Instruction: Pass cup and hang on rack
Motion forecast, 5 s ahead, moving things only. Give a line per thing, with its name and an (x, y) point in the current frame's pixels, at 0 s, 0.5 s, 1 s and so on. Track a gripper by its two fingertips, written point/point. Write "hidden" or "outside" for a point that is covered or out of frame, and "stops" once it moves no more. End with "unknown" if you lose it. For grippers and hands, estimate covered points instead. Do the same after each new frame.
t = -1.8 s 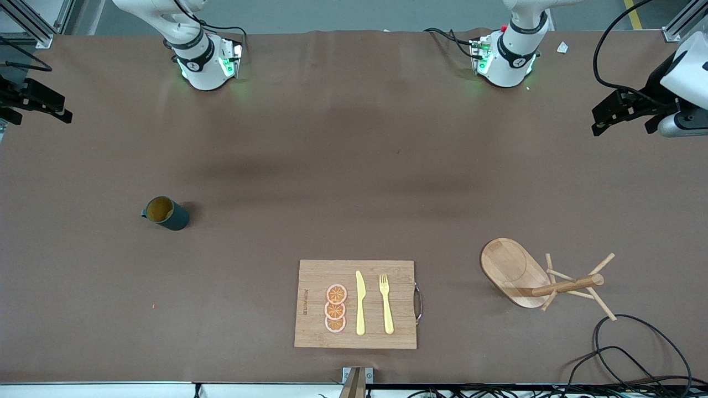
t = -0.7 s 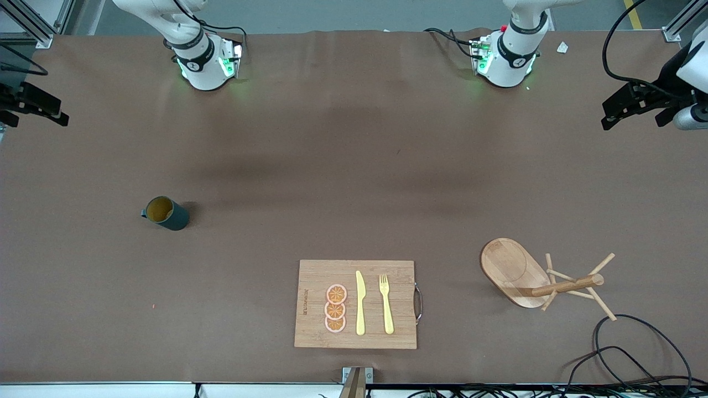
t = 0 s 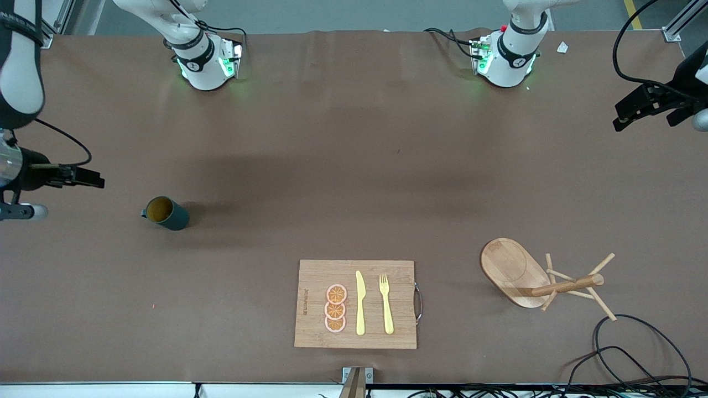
dark teal mug: (166, 213) (166, 213) (166, 213) (166, 213) (168, 213) (209, 204) (250, 196) (290, 188) (333, 182) (352, 177) (360, 174)
robot's left gripper: (617, 128)/(667, 123) (616, 128)/(666, 123) (612, 127)/(661, 123) (612, 127)/(661, 123) (610, 127)/(660, 123) (611, 124)/(661, 120) (610, 124)/(660, 120) (609, 124)/(659, 120) (607, 135)/(657, 131) (604, 140)/(653, 136) (594, 139)/(644, 137)
robot's right gripper: (62, 184)/(101, 184) (98, 210)/(131, 203) (120, 227)/(148, 210) (135, 225)/(161, 208) (150, 221)/(162, 213) (156, 218)/(157, 217) (201, 203)/(203, 203) (276, 183)/(277, 183) (322, 176)/(323, 176) (343, 170)/(345, 170) (347, 167)/(352, 169)

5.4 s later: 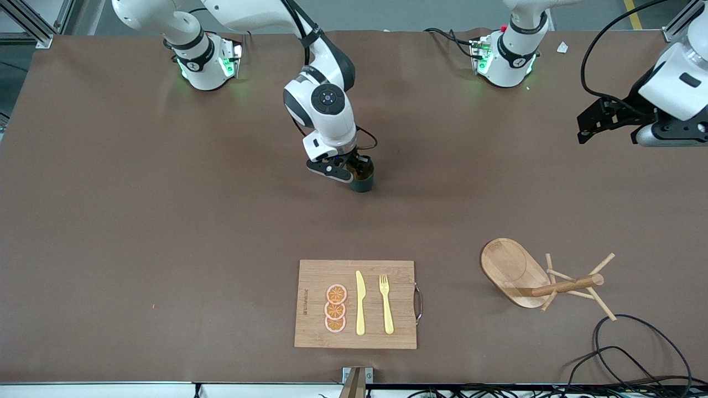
robot's left gripper: (581, 141)/(630, 141) (540, 159)/(590, 163) (489, 160)/(535, 164) (412, 159)/(451, 155) (369, 158)/(401, 148) (344, 152)/(372, 138) (337, 156)/(360, 141) (341, 164)/(359, 153) (348, 168)/(361, 160) (352, 170)/(357, 167) (348, 174)/(354, 170)
robot's right gripper: (339, 165)/(359, 172) (296, 169)/(326, 177) (195, 191)/(230, 190) (114, 191)/(151, 186) (64, 176)/(105, 173) (54, 178)/(96, 175) (55, 174)/(97, 171) (48, 159)/(90, 159) (35, 127)/(80, 126) (30, 117)/(76, 116) (26, 114)/(73, 113)

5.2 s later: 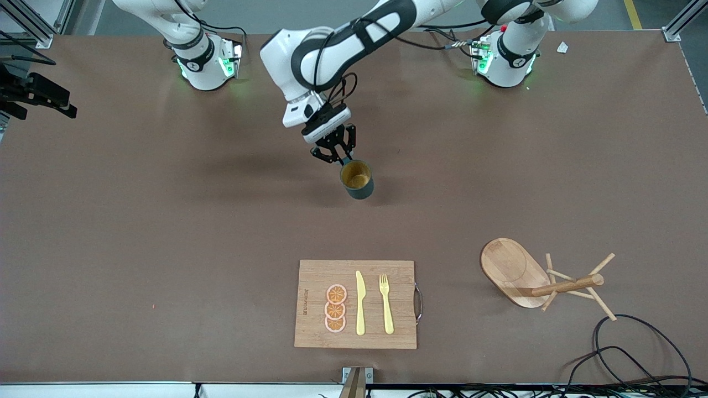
dark teal mug: (356, 179) (385, 170) (412, 167) (437, 175) (462, 183) (483, 195) (517, 221) (536, 246) (535, 251) (534, 255) (543, 260)
robot's left gripper: (346, 168)/(352, 164) (362, 152)/(369, 147) (399, 151)/(406, 145) (424, 155)/(430, 148) (454, 170)/(457, 162) (478, 180)/(480, 172) (527, 212)/(527, 203) (549, 245)/(547, 235) (536, 244)/(535, 235) (546, 249)/(545, 241) (561, 254)/(559, 246)

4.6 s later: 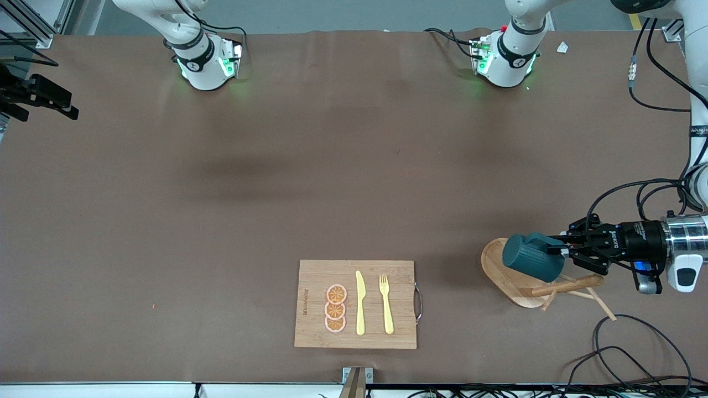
dark teal mug: (533, 256) (546, 261) (552, 265) (551, 266) (551, 269) (551, 272) stops
robot's left gripper: (548, 250)/(548, 242) (561, 255)/(560, 247) (569, 259)/(567, 252) (568, 260)/(566, 253) (570, 262)/(567, 254) (580, 272)/(572, 246) (616, 255)/(601, 218) (551, 215)/(566, 189) (527, 216)/(556, 196) (556, 210)/(596, 199) (610, 179)/(661, 172)

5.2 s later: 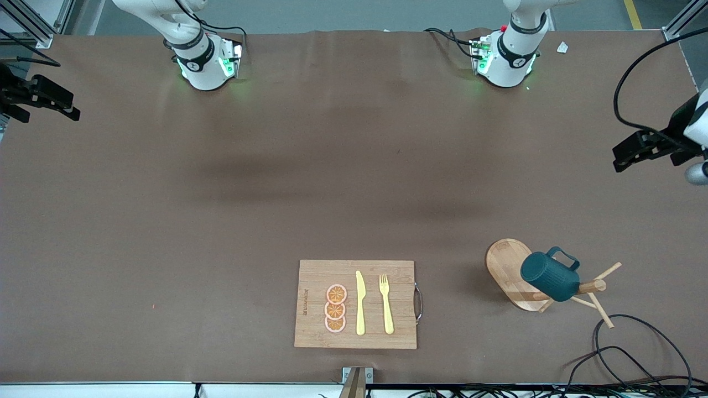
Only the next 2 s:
robot's left gripper: (618, 167)/(671, 161) (629, 138)/(680, 135) (609, 118)/(656, 114) (584, 116)/(631, 113) (585, 115)/(632, 114)

